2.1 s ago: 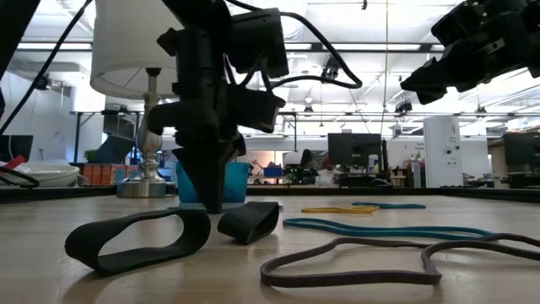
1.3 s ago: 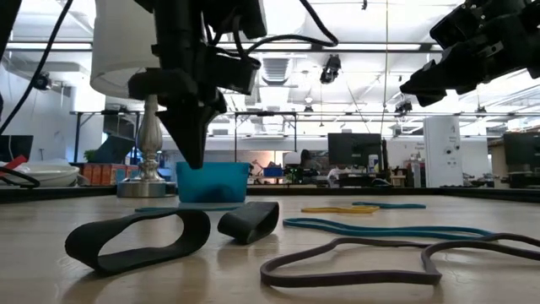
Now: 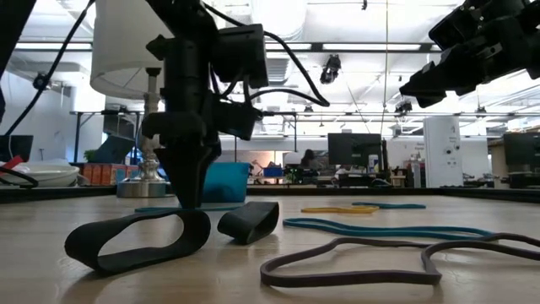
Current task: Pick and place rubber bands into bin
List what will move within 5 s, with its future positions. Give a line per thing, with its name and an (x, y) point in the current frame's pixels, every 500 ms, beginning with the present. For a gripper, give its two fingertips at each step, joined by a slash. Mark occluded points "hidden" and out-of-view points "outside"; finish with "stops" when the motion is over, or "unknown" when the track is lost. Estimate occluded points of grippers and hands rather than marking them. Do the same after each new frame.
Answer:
thin teal rubber band: (189, 209) (189, 209) (192, 209) (213, 193) (234, 144) (230, 129) (219, 140) hidden hidden hidden hidden
robot's left gripper: (191, 215)/(186, 219) (180, 235)/(179, 235) (185, 232)/(185, 232) (206, 178)/(206, 178) (228, 120)/(228, 120) (228, 104)/(228, 104) (215, 130)/(216, 130) (222, 131)/(222, 132) (220, 131)/(222, 135) (218, 108)/(217, 110) (204, 112)/(197, 114)
robot's right gripper: (405, 89)/(401, 91) (405, 88)/(401, 91) (405, 88)/(401, 91) (405, 88)/(401, 91) (405, 89)/(401, 91) (405, 89)/(401, 92) (404, 90)/(401, 92) (404, 90)/(401, 92) (405, 90)/(401, 92) (394, 112)/(390, 114) (380, 167)/(377, 169)

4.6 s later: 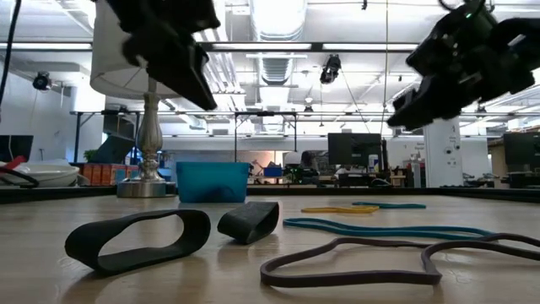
thin teal rubber band: (389, 205) (389, 205) (390, 205) (390, 205) (394, 206) (395, 206) (403, 202) (386, 147) (341, 89) (292, 75) (246, 88)
robot's left gripper: (213, 106)/(210, 107) (203, 111)/(197, 112) (203, 112)/(196, 113) (202, 113)/(196, 114) (200, 117)/(193, 118) (200, 117)/(193, 119) (200, 117)/(193, 119) (200, 117)/(193, 118) (200, 117)/(194, 118) (193, 104)/(184, 104) (170, 68)/(158, 66)
robot's right gripper: (391, 121)/(388, 124) (376, 176)/(373, 178) (363, 204)/(362, 206) (372, 209)/(371, 210) (381, 211)/(379, 212) (394, 216)/(389, 217) (391, 210)/(391, 210) (386, 146)/(386, 146) (323, 58)/(323, 58) (286, 64)/(286, 64) (239, 74)/(239, 74)

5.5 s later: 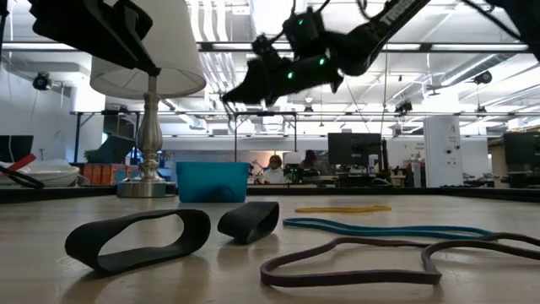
thin teal rubber band: (229, 116) (224, 153) hidden hidden hidden hidden hidden hidden hidden hidden hidden
wide black rubber band: (138, 241) (138, 241) (138, 241) (138, 241) (138, 241) (138, 241) (138, 241) (138, 241) (148, 239) (163, 245) (170, 251)
robot's left gripper: (153, 67)/(139, 64) (151, 66)/(138, 63) (151, 66)/(138, 63) (153, 64)/(140, 60) (174, 71)/(157, 68) (182, 140)/(153, 148) (161, 182)/(120, 200) (166, 220)/(123, 246) (182, 186)/(136, 211) (192, 172)/(142, 199) (164, 198)/(93, 225)
robot's right gripper: (221, 100)/(221, 100) (217, 142)/(218, 142) (218, 145)/(222, 148) (229, 134)/(233, 138) (298, 63)/(289, 76) (368, 35)/(348, 49) (403, 55)/(379, 66) stops

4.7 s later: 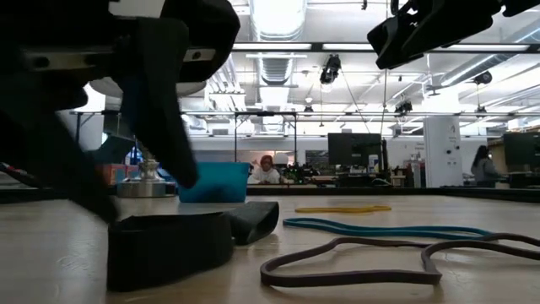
wide black rubber band: (170, 251) (170, 251) (161, 242) (173, 199) (211, 132) (225, 125) (218, 147) hidden hidden hidden hidden
robot's left gripper: (186, 184)/(130, 211) (164, 197)/(90, 222) (175, 232)/(110, 257) (170, 239)/(169, 239) (222, 117)/(222, 117) (230, 126)/(230, 126) (222, 143)/(222, 143) (222, 142)/(221, 148) (228, 117)/(227, 120) (213, 39)/(201, 37) outside
robot's right gripper: (404, 55)/(381, 66) (405, 55)/(381, 67) (405, 56)/(382, 68) (406, 58)/(382, 69) (406, 59)/(382, 70) (407, 62)/(384, 72) (407, 62)/(384, 73) (406, 63)/(383, 74) (399, 106)/(376, 111) (358, 180)/(344, 180) (360, 211)/(350, 211)

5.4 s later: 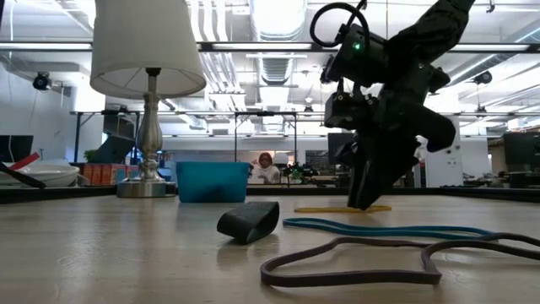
yellow rubber band: (343, 209) (342, 209) (342, 209) (336, 201) (312, 165) (287, 128) (262, 89) (242, 63) (227, 122) (223, 145) (219, 167)
robot's right gripper: (365, 211)/(357, 212) (372, 211)/(362, 214) (371, 226)/(365, 226) (368, 223)/(368, 223) (348, 176)/(348, 176) (288, 112)/(288, 112) (263, 73)/(263, 73) (253, 46)/(253, 46) (232, 105)/(232, 105) (216, 149)/(216, 149) (219, 150)/(220, 150)

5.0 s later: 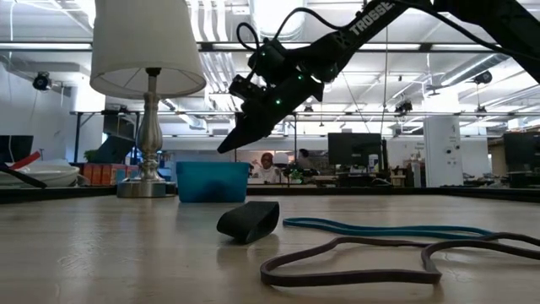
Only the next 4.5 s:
robot's left gripper: outside outside outside (186, 17)/(168, 20) (193, 52)/(179, 61) (201, 41)/(195, 53) (222, 39)/(215, 46) (222, 75)/(203, 79) (232, 97)/(202, 100) (252, 196)/(232, 207)
robot's right gripper: (219, 150)/(220, 150) (225, 137)/(224, 138) (264, 58)/(256, 65) (322, 64)/(306, 76) (339, 35)/(318, 48) (331, 11)/(310, 26) (328, 5)/(309, 25) (319, 12)/(304, 29) (322, 21)/(307, 37) (326, 31)/(311, 45)

